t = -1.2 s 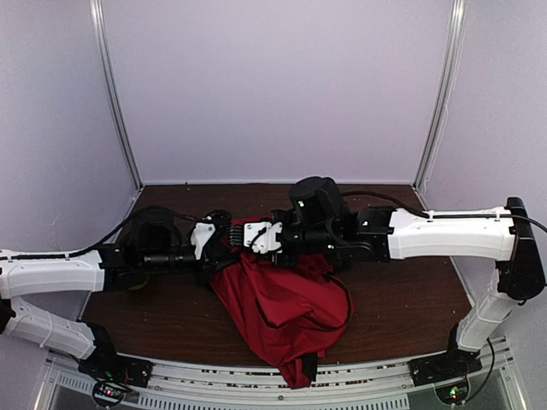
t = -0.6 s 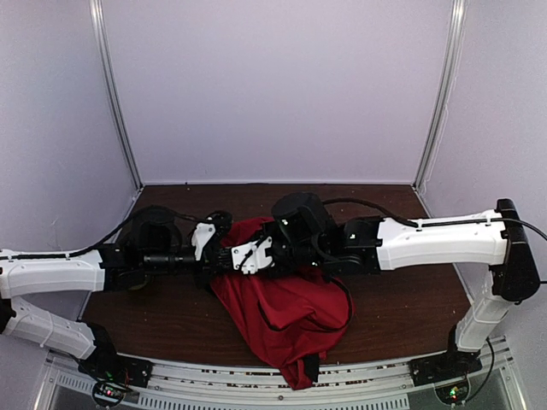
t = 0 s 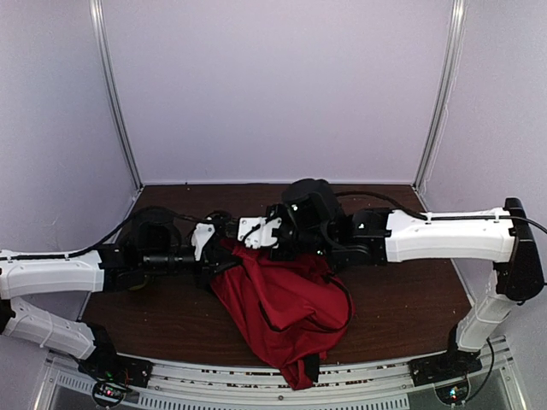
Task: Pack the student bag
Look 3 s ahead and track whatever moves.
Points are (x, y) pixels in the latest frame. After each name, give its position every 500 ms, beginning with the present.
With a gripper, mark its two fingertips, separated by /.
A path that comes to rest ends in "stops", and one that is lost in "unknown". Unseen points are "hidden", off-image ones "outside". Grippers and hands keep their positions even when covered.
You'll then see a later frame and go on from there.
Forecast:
red backpack: (280, 296) (280, 296) (278, 296) (279, 297) (296, 282) stops
robot's left gripper: (240, 258)/(241, 260) (235, 262)/(235, 264) (226, 268)/(226, 270) (226, 265)/(227, 266) (253, 234)/(253, 235) (226, 222)/(246, 239) (135, 188)/(165, 192)
robot's right gripper: (254, 228)/(254, 228) (281, 229)/(281, 229) (320, 244)/(320, 244) (331, 241)/(331, 241) (366, 236)/(366, 236) (373, 224)/(401, 224) (425, 196)/(451, 208)

